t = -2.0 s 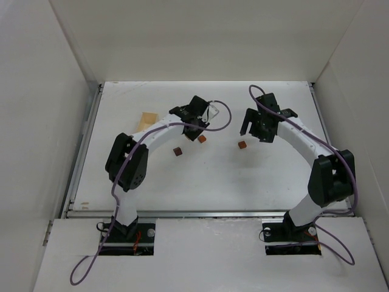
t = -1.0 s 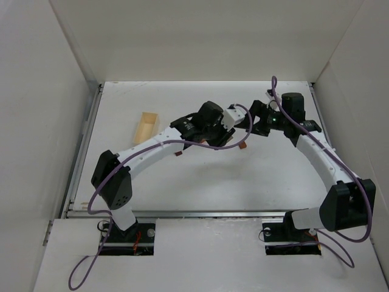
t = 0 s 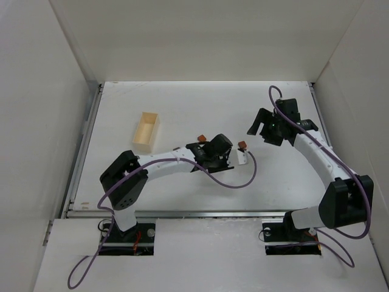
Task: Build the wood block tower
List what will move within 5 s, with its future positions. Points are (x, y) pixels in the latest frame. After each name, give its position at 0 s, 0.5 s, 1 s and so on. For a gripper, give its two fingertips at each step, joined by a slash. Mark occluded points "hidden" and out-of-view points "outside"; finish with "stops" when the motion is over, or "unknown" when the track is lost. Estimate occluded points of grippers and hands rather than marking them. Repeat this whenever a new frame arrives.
small orange-red wood block: (242, 145) (242, 145) (242, 145) (242, 145) (242, 145) (242, 145) (242, 145) (241, 142) (238, 128) hidden hidden
robot's left gripper: (217, 160)/(218, 167) (217, 168)/(217, 174) (217, 168)/(217, 174) (217, 164)/(218, 175) (212, 159)/(215, 174) (202, 146)/(208, 162) (193, 145)/(201, 159) (192, 144)/(201, 158) (191, 120)/(202, 129) (224, 113)/(234, 128) (225, 133)/(231, 142)
robot's right gripper: (248, 133)/(264, 140) (249, 134)/(265, 141) (248, 135)/(264, 143) (248, 137)/(263, 144) (246, 141)/(262, 146) (239, 146)/(253, 147) (239, 145)/(248, 145) (240, 145)/(246, 145) (237, 128)/(243, 126) (234, 142)/(239, 137) (229, 145)/(234, 140)

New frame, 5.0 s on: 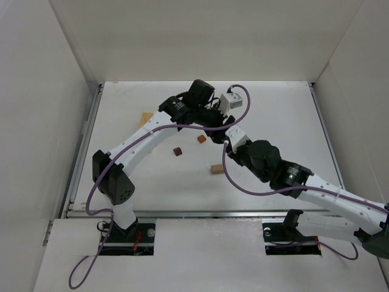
small orange-red wood block: hidden (189, 153) (176, 158) (176, 161) (175, 161) (175, 161) hidden hidden hidden hidden hidden
robot's left gripper: (225, 133)/(231, 142) (226, 138)/(229, 143) (193, 129)/(202, 136) (173, 145)/(181, 153) (172, 157)/(180, 164) (174, 161)/(178, 164) (177, 128)/(182, 133) (197, 113)/(201, 120) (215, 115)/(218, 122) stops
robot's right gripper: (229, 145)/(234, 140) (231, 143)/(231, 143) (229, 145)/(233, 142) (219, 151)/(232, 142) (218, 152)/(231, 143) (219, 151)/(232, 142) (241, 109)/(259, 109) (232, 102)/(245, 101) (222, 113)/(231, 112) (218, 117)/(224, 116) (214, 121)/(216, 120)

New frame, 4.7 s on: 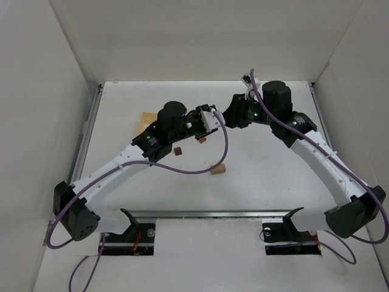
robot's left gripper: (216, 115)/(219, 123) (213, 118)/(216, 125) (200, 115)/(212, 133) (187, 152)/(196, 171) (205, 164)/(210, 183) (206, 159)/(215, 177) (205, 157)/(215, 174) (205, 156)/(214, 173) (204, 155)/(214, 172) (204, 154)/(213, 171) (201, 154)/(212, 172)
robot's right gripper: (215, 120)/(220, 119) (213, 122)/(215, 121) (224, 121)/(227, 121) (237, 151)/(239, 152) (246, 143)/(248, 144) (250, 141)/(252, 142) (250, 141)/(253, 142) (250, 141)/(253, 142) (250, 141)/(253, 142) (250, 141)/(252, 142) (247, 143)/(250, 143)

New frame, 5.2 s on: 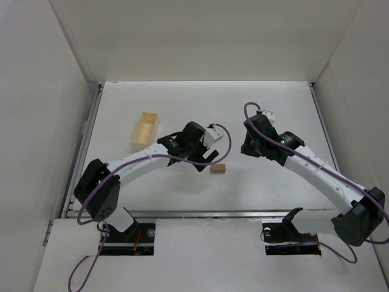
robot's left gripper: (192, 147)/(206, 164) (156, 135)/(176, 144) (150, 130)/(172, 139) stops
robot's right gripper: (243, 148)/(245, 149) (231, 161)/(234, 161) (226, 165)/(229, 165) (222, 165)/(224, 165) (220, 164)/(223, 164) (219, 164)/(222, 164) (220, 164)/(222, 164) (221, 166)/(224, 166) stops

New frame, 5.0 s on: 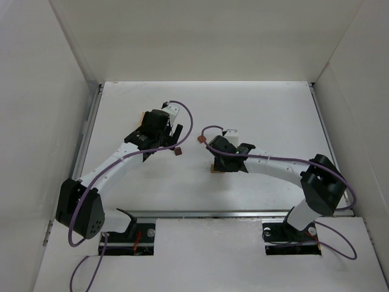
robot's left gripper: (150, 131)/(171, 140) (158, 132)/(177, 142) (191, 133)/(201, 145) (197, 135)/(204, 143) (198, 138)/(201, 142) (196, 134)/(201, 142) (198, 136)/(201, 141) (199, 136)/(202, 140) (201, 121)/(205, 126) (214, 111)/(216, 118) (220, 121)/(222, 127)
robot's right gripper: (218, 166)/(227, 167) (221, 148)/(239, 150) (245, 123)/(263, 128) (251, 121)/(269, 126) (250, 122)/(268, 126) (247, 123)/(264, 127) (248, 122)/(265, 126) (247, 123)/(264, 127) (245, 122)/(262, 126) (236, 113)/(248, 114) (231, 116)/(239, 117)

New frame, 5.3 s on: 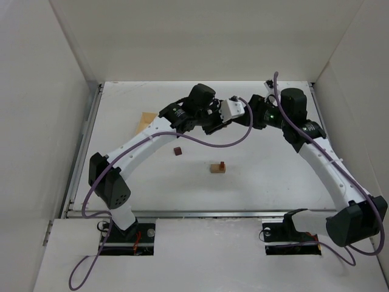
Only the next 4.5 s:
small orange-red wood block: hidden hidden hidden hidden (222, 130) hidden hidden hidden (215, 165) (215, 165)
robot's left gripper: (220, 121)/(222, 127) (220, 121)/(222, 128) (220, 121)/(222, 128) (217, 117)/(222, 130) (188, 120)/(202, 139) (154, 138)/(175, 149) (146, 131)/(169, 140) stops
robot's right gripper: (230, 118)/(238, 119) (225, 120)/(232, 122) (222, 123)/(226, 125) (222, 123)/(223, 124) (224, 128)/(226, 129) (214, 147)/(217, 147) (212, 161)/(215, 161) (214, 166)/(217, 166) stops

